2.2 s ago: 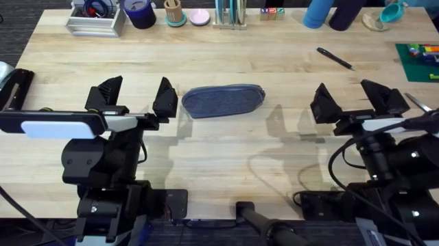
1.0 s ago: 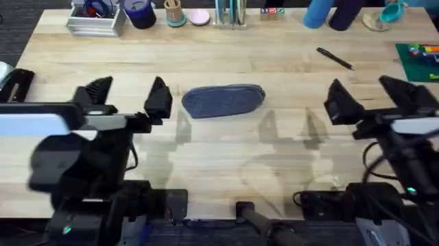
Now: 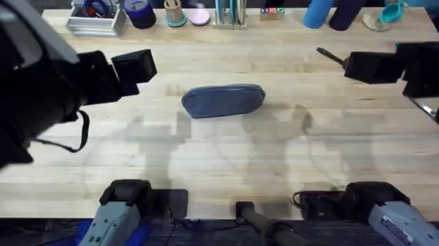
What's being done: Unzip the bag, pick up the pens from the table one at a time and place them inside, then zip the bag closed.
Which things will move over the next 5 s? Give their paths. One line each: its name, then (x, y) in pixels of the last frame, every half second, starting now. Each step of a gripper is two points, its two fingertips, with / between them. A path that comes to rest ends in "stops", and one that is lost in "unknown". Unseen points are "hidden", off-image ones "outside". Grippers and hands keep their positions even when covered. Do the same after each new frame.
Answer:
left gripper: (103, 55)/(150, 51) (134, 56)/(162, 54) (147, 58)/(170, 58) (159, 61)/(177, 70) (171, 65)/(184, 87) (183, 71)/(191, 101) (190, 83)/(193, 107) (191, 86)/(193, 104) (191, 88)/(193, 99) stops
right gripper: (346, 60)/(396, 46) (333, 61)/(364, 52) (332, 61)/(361, 52) (332, 61)/(360, 52) (332, 61)/(360, 52) (332, 61)/(360, 52) (332, 61)/(360, 52) (332, 61)/(360, 52) (332, 61)/(360, 52) (324, 69)/(348, 58) (302, 82)/(319, 67)

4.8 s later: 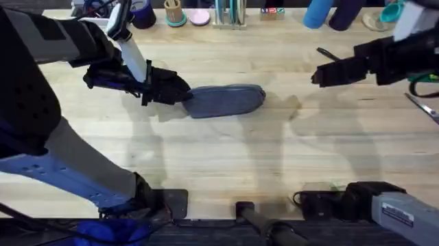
right gripper: (312, 79)/(329, 66) (287, 86)/(305, 67) (276, 91)/(288, 72) (265, 96)/(271, 78) (263, 99)/(267, 83) (261, 100)/(264, 85) (260, 102)/(263, 86) (261, 98)/(263, 90) (261, 95)/(262, 92) stops

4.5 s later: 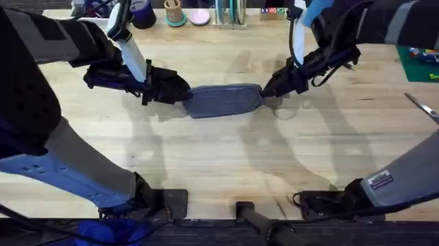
right gripper: (261, 95)/(262, 92) (262, 93)/(263, 90) (264, 90)/(264, 88) (262, 86)/(263, 84) (254, 83)/(254, 81) (228, 80)/(229, 78) (224, 82)/(224, 80) (229, 83)/(229, 79) (240, 84)/(241, 76) (250, 84)/(253, 74) (269, 88)/(276, 78)

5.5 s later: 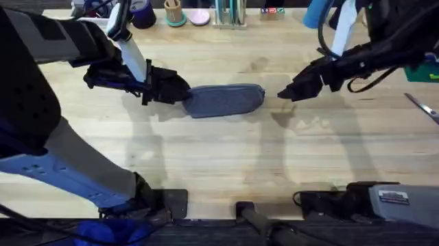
right gripper: (278, 96)/(287, 85) (274, 100)/(286, 83) (263, 103)/(272, 86) (260, 99)/(268, 84) (259, 99)/(265, 85) (255, 100)/(260, 90) (258, 96)/(260, 92) (261, 91)/(262, 89) (263, 88)/(263, 86) (251, 83)/(252, 81) (241, 83)/(241, 81)

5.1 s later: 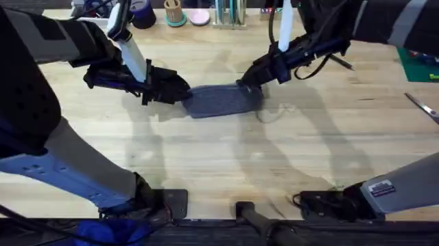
left gripper: (191, 89)/(193, 95) (191, 89)/(193, 95) (191, 89)/(193, 95) (191, 89)/(193, 95) (191, 89)/(193, 95) (191, 86)/(193, 98) (191, 82)/(194, 103) (190, 75)/(194, 102) (187, 62)/(192, 88) (182, 52)/(189, 73) (178, 55)/(186, 68)
right gripper: (239, 83)/(239, 81) (219, 86)/(220, 84) (202, 84)/(203, 82) (198, 84)/(199, 82) (194, 85)/(194, 83) (191, 85)/(195, 76) (189, 84)/(199, 64) (195, 77)/(210, 49) (212, 62)/(232, 34) (229, 57)/(254, 29) (247, 59)/(274, 34)

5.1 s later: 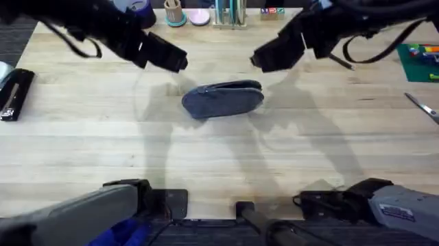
left gripper: (177, 56)/(185, 67) (136, 64)/(180, 89) (135, 66)/(179, 93) (134, 68)/(179, 96) stops
right gripper: (250, 59)/(278, 36) (261, 84)/(283, 55) (267, 79)/(284, 55) (273, 74)/(286, 56) (272, 72)/(282, 58) (266, 74)/(273, 63) (260, 77)/(264, 69) (256, 84)/(258, 77) (252, 88)/(253, 82) (249, 92)/(248, 85) (245, 96)/(243, 89)

